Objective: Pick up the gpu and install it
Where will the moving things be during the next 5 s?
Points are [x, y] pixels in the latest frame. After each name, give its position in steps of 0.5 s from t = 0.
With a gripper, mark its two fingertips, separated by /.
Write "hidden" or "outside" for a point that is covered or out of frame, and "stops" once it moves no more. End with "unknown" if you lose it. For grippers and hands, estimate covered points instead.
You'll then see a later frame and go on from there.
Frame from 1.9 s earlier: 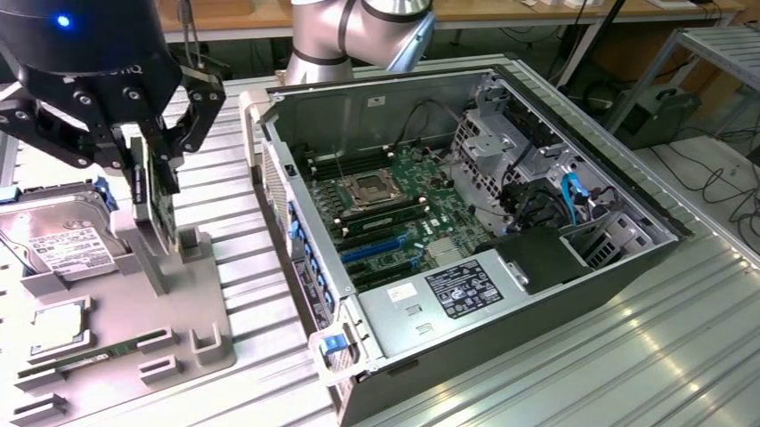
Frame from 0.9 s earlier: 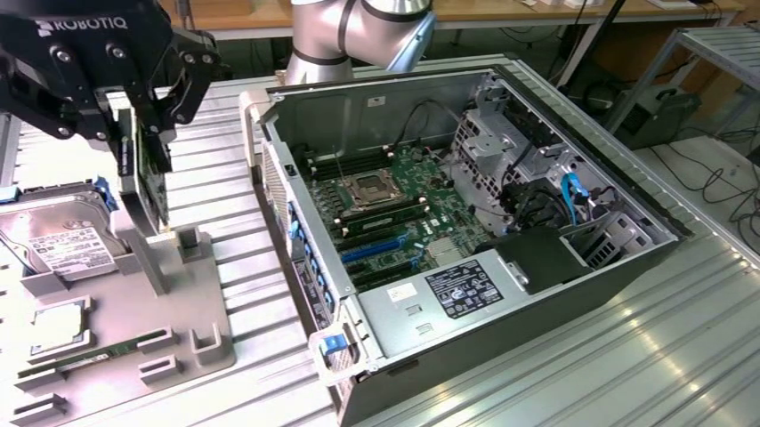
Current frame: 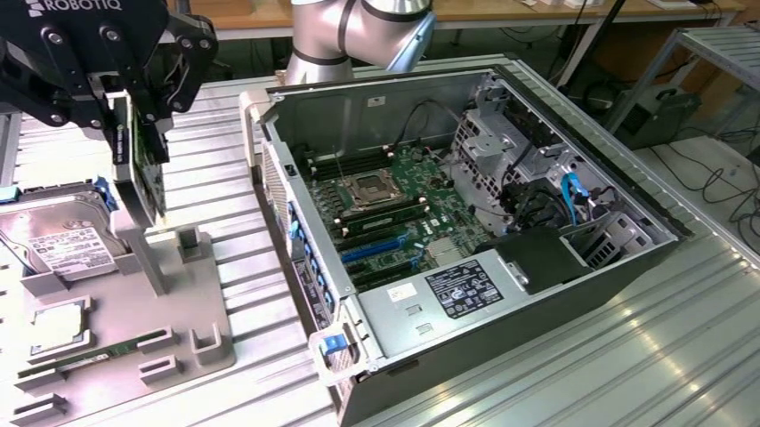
green graphics card with black fan: [139, 164] [143, 162] [150, 160] [163, 157] [177, 154] [191, 151] [205, 148] [218, 145] [232, 142] [245, 140] [258, 137]
gripper: [160, 158]/[133, 162] [161, 157]/[134, 162] [170, 156]/[144, 160] [184, 153]/[158, 157] [197, 151]/[171, 155] [207, 149]/[182, 153] [220, 147]/[196, 151] [231, 145]/[207, 149] [242, 143]/[219, 147] [256, 141]/[233, 145] [268, 139]/[245, 142]

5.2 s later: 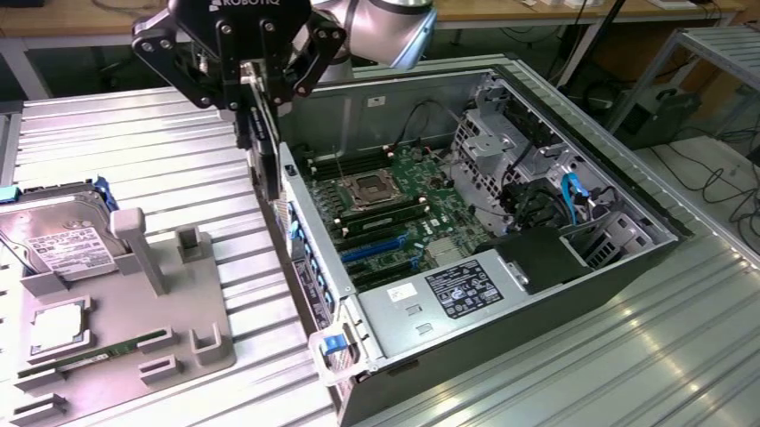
green graphics card with black fan: [264, 136] [273, 134] [282, 133] [292, 131] [302, 129] [312, 128] [323, 125] [334, 123] [347, 122] [361, 120] [374, 117]
gripper: [271, 138]/[249, 142] [280, 137]/[258, 140] [289, 135]/[268, 139] [297, 134]/[276, 137] [307, 132]/[286, 135] [317, 130]/[296, 134] [326, 129]/[306, 132] [336, 127]/[316, 130] [349, 125]/[330, 128] [360, 123]/[341, 126] [375, 121]/[356, 123]

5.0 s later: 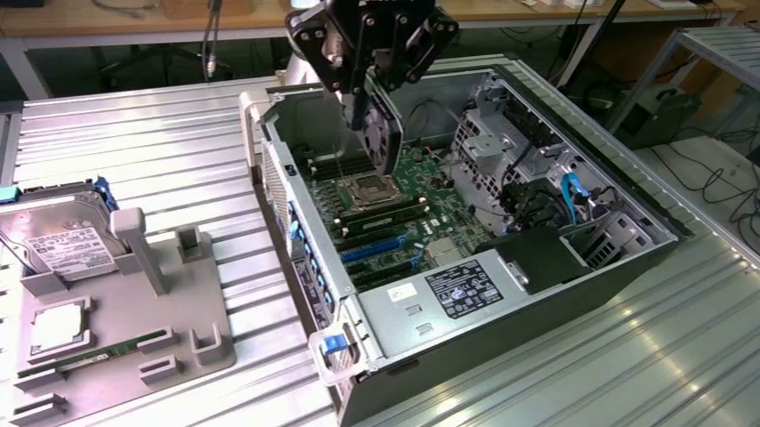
green graphics card with black fan: [374, 117] [386, 115] [398, 113] [410, 110] [422, 108] [436, 106] [443, 104] stops
gripper: [375, 121]/[356, 123] [386, 119]/[368, 121] [397, 117]/[379, 120] [408, 115]/[391, 118] [420, 113]/[403, 116] [433, 111]/[417, 113] [448, 109]/[432, 111] stops

